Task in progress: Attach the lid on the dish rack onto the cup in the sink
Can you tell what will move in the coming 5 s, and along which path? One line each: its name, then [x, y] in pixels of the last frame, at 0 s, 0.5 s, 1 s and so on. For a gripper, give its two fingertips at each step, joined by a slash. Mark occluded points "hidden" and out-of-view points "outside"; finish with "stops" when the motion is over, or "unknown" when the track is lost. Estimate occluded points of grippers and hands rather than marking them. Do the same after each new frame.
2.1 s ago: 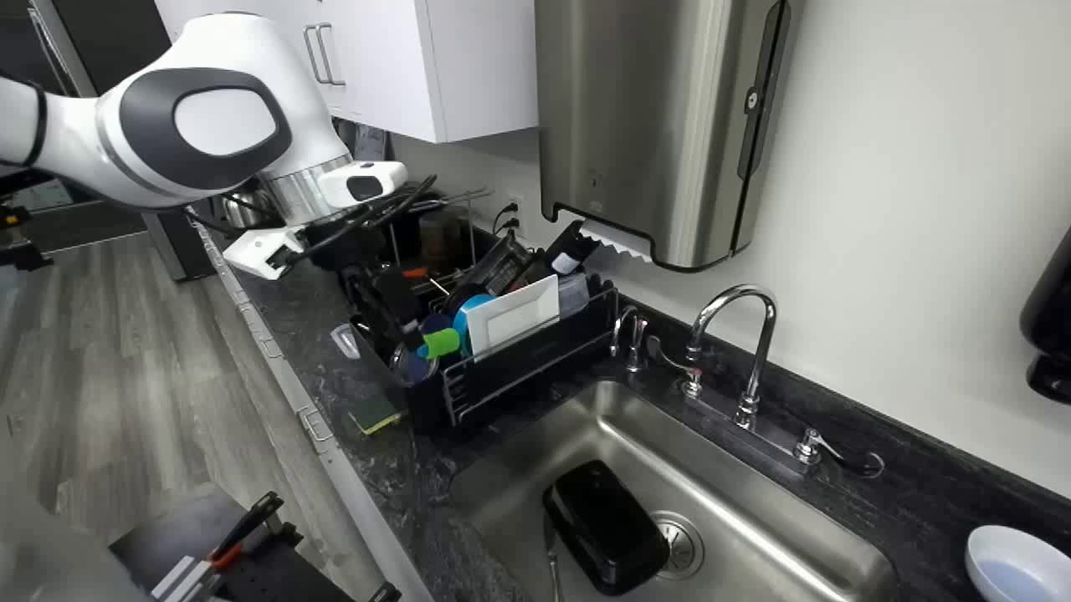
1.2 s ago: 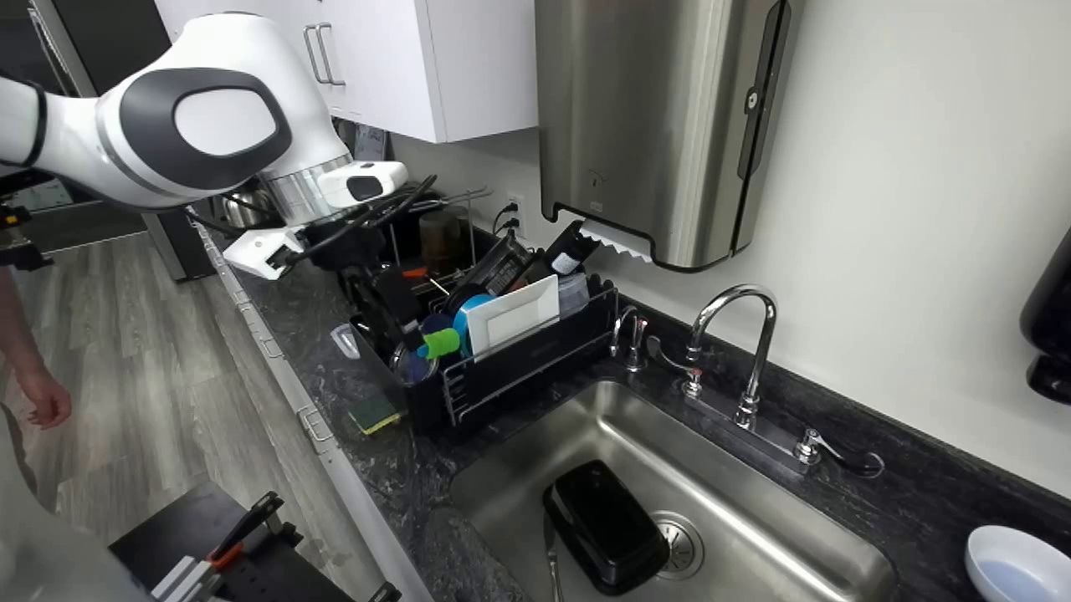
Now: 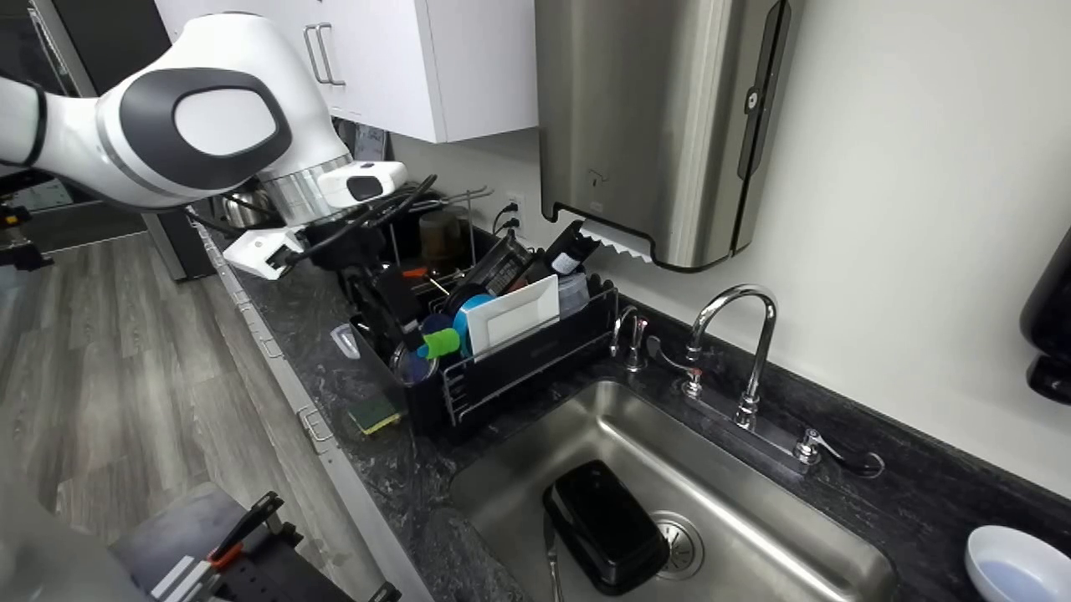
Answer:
gripper: [419, 342]/[385, 330] [419, 342]/[385, 330] [419, 342]/[385, 330] [424, 329]/[387, 319] [424, 314]/[384, 307] [426, 307]/[386, 300] [422, 301]/[382, 293] [414, 302]/[373, 294] [420, 298]/[380, 290] [429, 299]/[390, 291] [435, 302]/[397, 294]

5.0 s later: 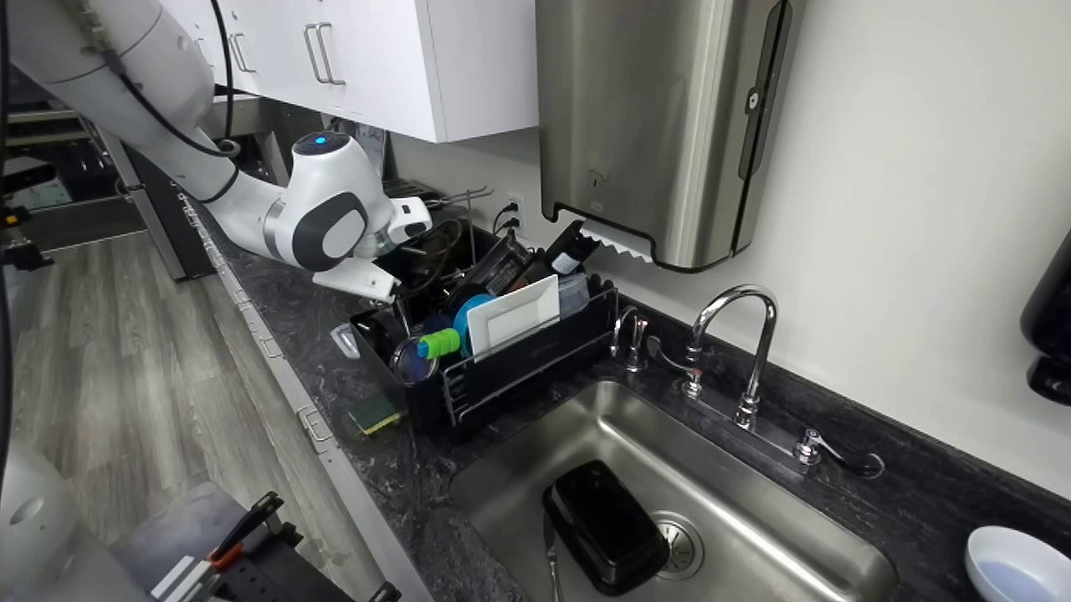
gripper: [435, 302]/[397, 294] [442, 307]/[404, 299] [442, 312]/[403, 304] [438, 327]/[401, 319] [438, 327]/[400, 320] [438, 325]/[401, 319] [442, 319]/[417, 316] [447, 326]/[420, 322] [448, 333]/[426, 329] [442, 332]/[438, 331] [441, 331]/[438, 331]

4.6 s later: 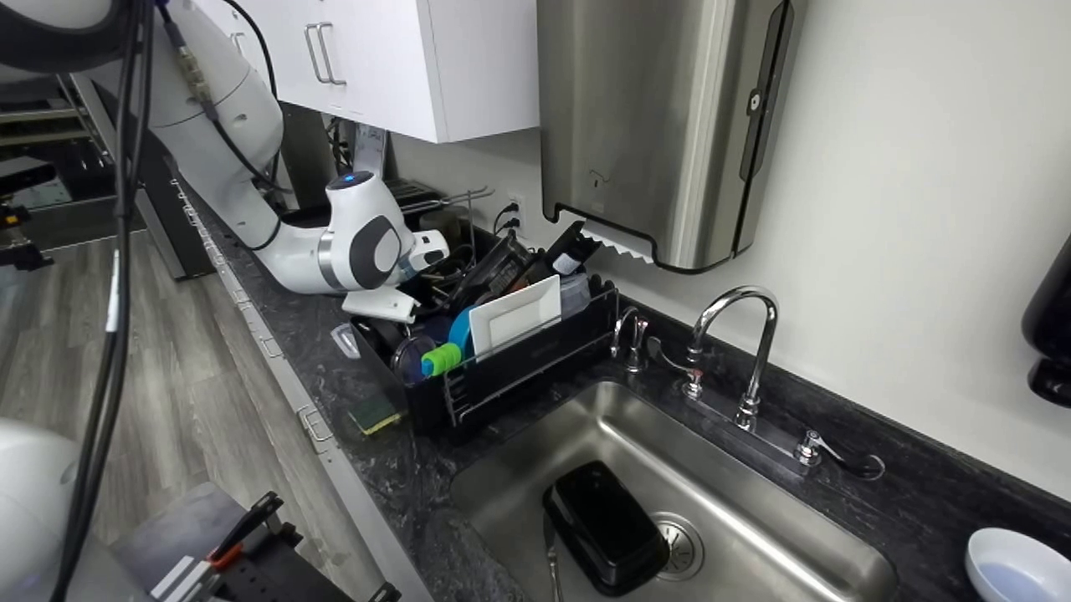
clear plastic lid: [467, 309] [465, 305] [452, 296] [443, 290] [434, 283] [421, 275] [408, 270] [408, 268] [421, 272] [460, 280] [502, 289]
gripper: [442, 332]/[438, 331] [441, 330]/[437, 329] [432, 307]/[428, 307] [428, 302]/[425, 302] [426, 299]/[423, 299] [416, 283]/[413, 282] [415, 278]/[412, 278] [424, 271]/[420, 271] [443, 268]/[440, 267] [474, 267]/[471, 265] [523, 287]/[520, 285]

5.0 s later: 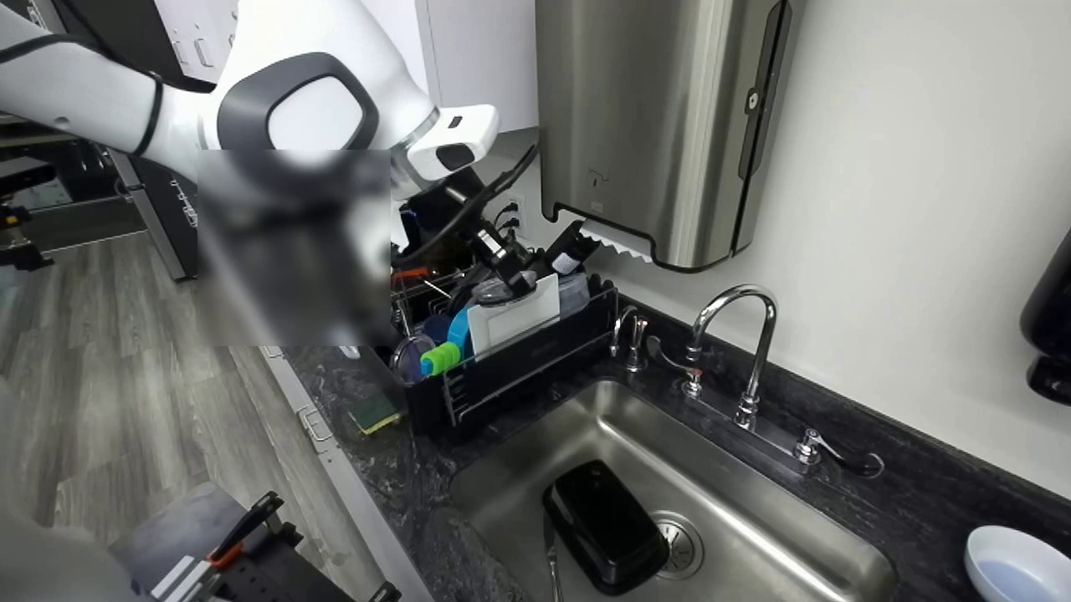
clear plastic lid: [502, 289] [558, 336] [614, 384] [668, 429] [707, 466] [733, 508] [735, 548] [736, 587] hidden hidden hidden
gripper: [523, 287]/[520, 285] [578, 340]/[575, 336] [623, 416]/[621, 409] [663, 456]/[662, 448] [705, 490]/[707, 482] [714, 532]/[718, 525] [702, 575]/[706, 568] outside outside outside outside

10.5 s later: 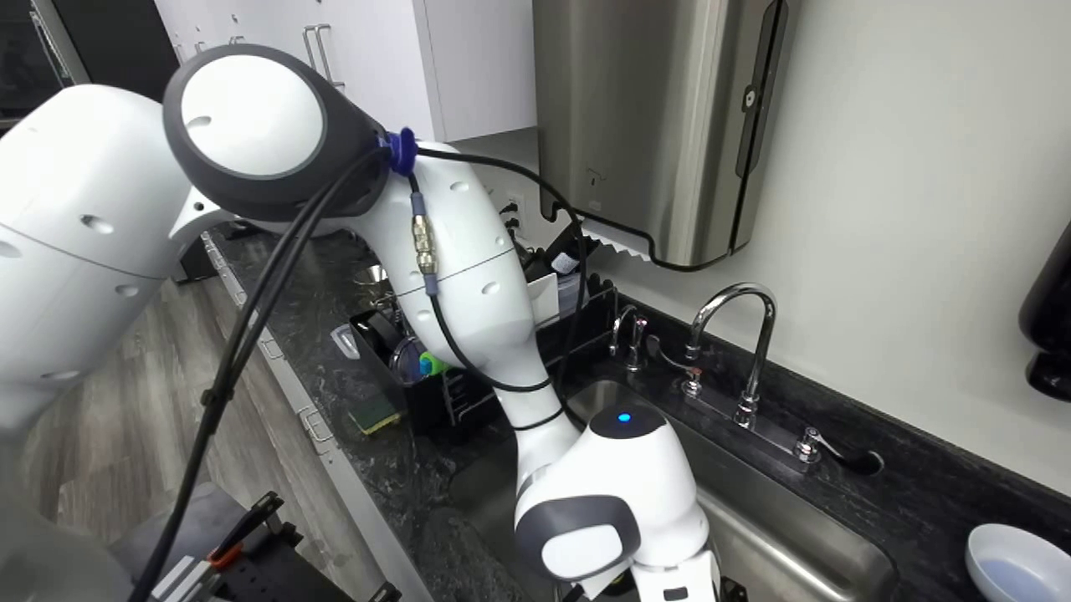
gripper: outside outside outside outside/[746, 588] outside/[751, 596] outside outside outside outside stops

